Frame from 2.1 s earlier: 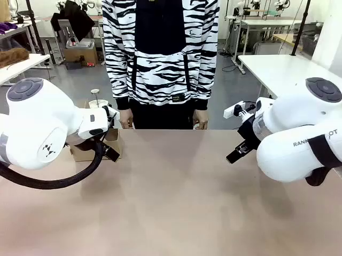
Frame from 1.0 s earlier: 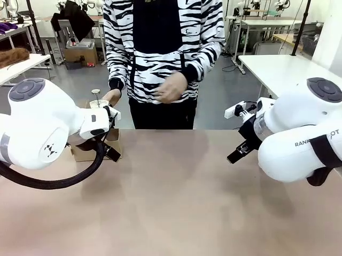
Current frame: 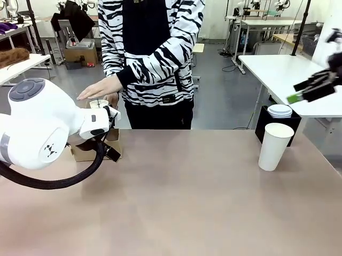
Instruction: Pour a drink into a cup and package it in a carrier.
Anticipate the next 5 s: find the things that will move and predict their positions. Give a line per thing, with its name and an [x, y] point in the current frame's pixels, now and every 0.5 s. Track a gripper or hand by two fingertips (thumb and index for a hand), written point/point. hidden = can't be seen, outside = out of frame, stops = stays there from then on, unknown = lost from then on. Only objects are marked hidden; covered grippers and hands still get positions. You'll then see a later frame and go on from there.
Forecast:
white paper cup: [275, 146] [275, 146] [275, 146] [275, 146] [275, 146] [275, 146] [275, 146] [274, 146] [273, 145] [273, 142] [271, 130]
glass French press: [100, 118] [100, 118] [100, 118] [100, 118] [100, 118] [100, 118] [122, 101] [127, 82] [119, 79] [122, 80] [130, 80]
hand on the left: [105, 100]/[107, 108] [106, 100]/[108, 109] [106, 101]/[109, 109] [106, 101]/[109, 109] [107, 102]/[109, 109] [107, 102]/[110, 110] [118, 85]/[116, 93] [123, 64]/[120, 71] [114, 60]/[110, 67] [115, 61]/[111, 69] [123, 61]/[120, 71]
hand on the right: [90, 98]/[77, 99] [92, 102]/[81, 100] [92, 104]/[82, 100] [94, 105]/[84, 99] [95, 106]/[86, 100] [97, 106]/[88, 100] [118, 84]/[109, 82] [128, 61]/[119, 57] [121, 56]/[112, 53] [125, 57]/[117, 53] [134, 57]/[125, 54]
robot's right gripper: [294, 89]/[286, 100] [296, 92]/[291, 103] [306, 99]/[303, 108] [319, 114]/[320, 125] [302, 139]/[303, 153] [297, 142]/[298, 155] [288, 138]/[286, 149] [277, 139]/[275, 150] [265, 138]/[262, 147] [265, 138]/[262, 146] [266, 125]/[263, 134]

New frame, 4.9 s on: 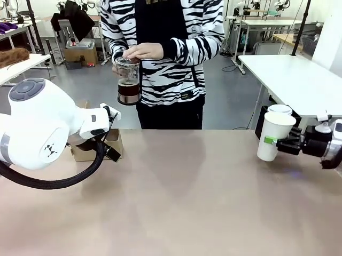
white paper cup: [275, 136] [252, 113] [214, 111] [211, 115] stops
glass French press: [128, 81] [139, 77] [153, 74] [170, 79] [184, 86] [191, 89] [192, 89] [193, 89] [194, 88] [193, 89] [187, 92]
hand on the left: [121, 62]/[118, 71] [133, 57]/[129, 67] [147, 52]/[144, 63] [164, 58]/[162, 68] [182, 65]/[179, 75] [196, 67]/[191, 77] [201, 66]/[196, 76] [204, 66]/[199, 75] [206, 65]/[202, 75] [202, 65]/[198, 75] [186, 70]/[183, 81]
hand on the right: [131, 58]/[123, 55] [144, 55]/[135, 51] [161, 50]/[153, 48] [173, 48]/[175, 55] [188, 57]/[197, 66] [196, 61]/[210, 74] [198, 60]/[212, 76] [200, 61]/[214, 77] [202, 62]/[215, 78] [199, 60]/[213, 76] [185, 56]/[198, 71]
robot's right gripper: [266, 131]/[264, 140] [241, 104]/[237, 112] [209, 108]/[202, 113] [208, 111]/[201, 116] stops

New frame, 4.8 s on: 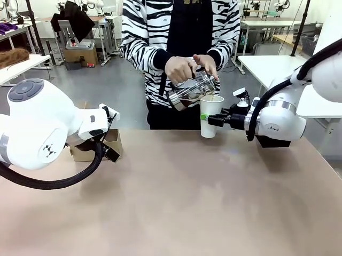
glass French press: [191, 91] [182, 94] [147, 104] [113, 114] [99, 118] stops
hand on the left: [196, 66]/[191, 77] [171, 76]/[171, 86] [143, 86]/[144, 96] [115, 97]/[117, 105] [110, 107]/[108, 114] [134, 120]/[130, 127] [176, 122]/[171, 127] [198, 129]/[199, 136] [202, 131]/[205, 139] [205, 130]/[206, 138] [206, 130]/[206, 138]
hand on the right: [194, 56]/[208, 72] [173, 57]/[183, 69] [142, 74]/[145, 81] [111, 92]/[106, 92] [138, 95]/[133, 101] [189, 96]/[190, 105] [247, 95]/[254, 103] [273, 87]/[280, 96] [229, 91]/[230, 99] [203, 94]/[208, 102] [201, 95]/[209, 103]

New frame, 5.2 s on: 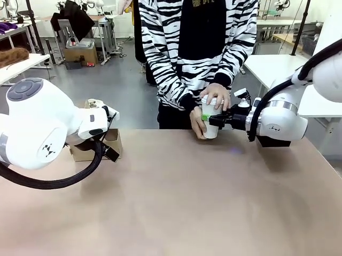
white paper cup: [212, 117] [211, 117] [211, 117] [211, 110] [226, 66] [237, 41] [241, 35] stops
glass French press: [99, 118] [99, 118] [99, 118] [109, 116] [178, 101] [234, 85] [266, 71] [275, 65] [284, 59] [292, 55] [297, 57]
white plastic lid: [213, 99] [213, 99] [213, 99] [213, 91] [229, 40] [241, 10] [245, 2] stops
hand on the left: [205, 131]/[206, 139] [155, 120]/[154, 127] [111, 106]/[112, 113] [107, 96]/[110, 102] [173, 86]/[172, 94] [229, 76]/[226, 84] [263, 67]/[260, 74] [274, 61]/[270, 67] [284, 55]/[281, 61] [291, 52]/[288, 58] [293, 54]/[291, 60]
hand on the right: [200, 96]/[207, 104] [206, 102]/[210, 109] [206, 104]/[209, 111] [205, 100]/[207, 107] outside outside outside outside outside outside outside
robot's left gripper: [117, 160]/[99, 148] [117, 160]/[99, 148] [117, 160]/[99, 148] [117, 160]/[99, 148] [117, 160]/[99, 148] [117, 160]/[99, 148] [117, 160]/[99, 148] [117, 160]/[99, 148] [111, 144]/[90, 134] [111, 102]/[84, 95] [102, 98]/[76, 94]
robot's right gripper: [209, 113]/[202, 117] [208, 112]/[201, 117] [208, 112]/[201, 117] [209, 107]/[202, 111] [220, 60]/[213, 62] [234, 31]/[228, 32] [234, 34]/[228, 34] stops

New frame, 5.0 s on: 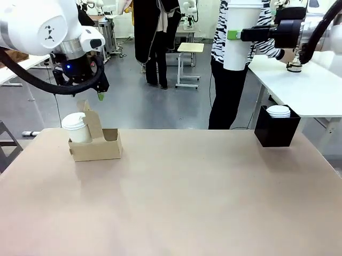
white paper cup: [240, 35] [240, 35] [241, 35] [241, 35] [241, 35] [241, 35] [241, 35] [241, 35] [241, 35] [230, 54] [219, 73]
white plastic lid: [245, 2] [245, 2] [245, 2] [245, 2] [245, 2] [245, 2] [245, 2] [245, 2] [245, 2] [233, 23] [221, 45]
brown cardboard cup carrier: [95, 140] [95, 140] [95, 140] [95, 140] [101, 135] [112, 127] [149, 150] [166, 177] stops
white lidded cup: [80, 134] [80, 134] [80, 134] [80, 134] [85, 129] [94, 121] [130, 144] [150, 170] stops
hand on the left: [293, 54]/[291, 60] [287, 59]/[284, 64] [251, 72]/[246, 77] [218, 73]/[214, 77] [190, 74]/[188, 78] [167, 75]/[165, 79] [167, 73]/[164, 77] outside [154, 91]/[152, 94] [154, 100]/[151, 103] [153, 108]/[150, 111]
hand on the right: outside outside outside [236, 73]/[239, 77] [229, 73]/[231, 77] [216, 73]/[218, 76] [212, 77]/[213, 81] [211, 87]/[211, 91] [208, 88]/[209, 92] [210, 96]/[211, 100] [213, 103]/[214, 107]
robot's left gripper: [102, 98]/[76, 94] [93, 105]/[80, 105] [93, 108]/[83, 107] [89, 108]/[88, 108] [89, 106]/[89, 106] [107, 90]/[106, 90] [147, 113]/[146, 113] [168, 140]/[167, 140] [171, 142]/[170, 142] [184, 136]/[158, 136] [169, 110]/[140, 107]
robot's right gripper: [234, 34]/[228, 35] [234, 34]/[228, 35] [234, 34]/[228, 35] [234, 34]/[228, 35] [234, 34]/[228, 35] [234, 34]/[228, 34] [234, 34]/[228, 34] [234, 34]/[228, 34] [234, 34]/[228, 34] [234, 34]/[228, 34] [212, 73]/[211, 74]

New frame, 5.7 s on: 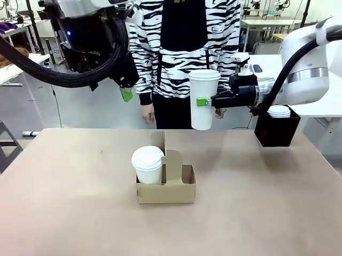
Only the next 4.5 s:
white paper cup: [203, 100] [200, 105] [193, 120] [191, 135] [187, 149] [185, 157] [184, 161] [184, 164] [183, 167] [182, 169]
white plastic lid: [204, 75] [201, 79] [195, 95] [194, 111] [189, 127] [187, 136] [186, 141] [185, 145] [184, 150] [183, 153]
hand on the left: [153, 119]/[150, 123] [144, 126]/[141, 132] [150, 126]/[146, 131] [153, 126]/[149, 131] [151, 126]/[147, 131] stops
hand on the right: [216, 114]/[217, 118] [212, 119]/[211, 124] outside outside outside outside [215, 123]/[216, 129] stops
robot's left gripper: [145, 99]/[111, 92] [138, 99]/[105, 90] [126, 103]/[97, 96] [90, 118]/[65, 112] [71, 138]/[55, 131] [73, 146]/[57, 139] stops
robot's right gripper: [193, 97]/[197, 102] [189, 102]/[193, 108] [179, 117]/[189, 127] [178, 131]/[191, 142] [173, 146]/[186, 159] [171, 149]/[182, 162] [172, 157]/[184, 169] [172, 161]/[186, 175] [174, 158]/[189, 173] [194, 142]/[207, 157]

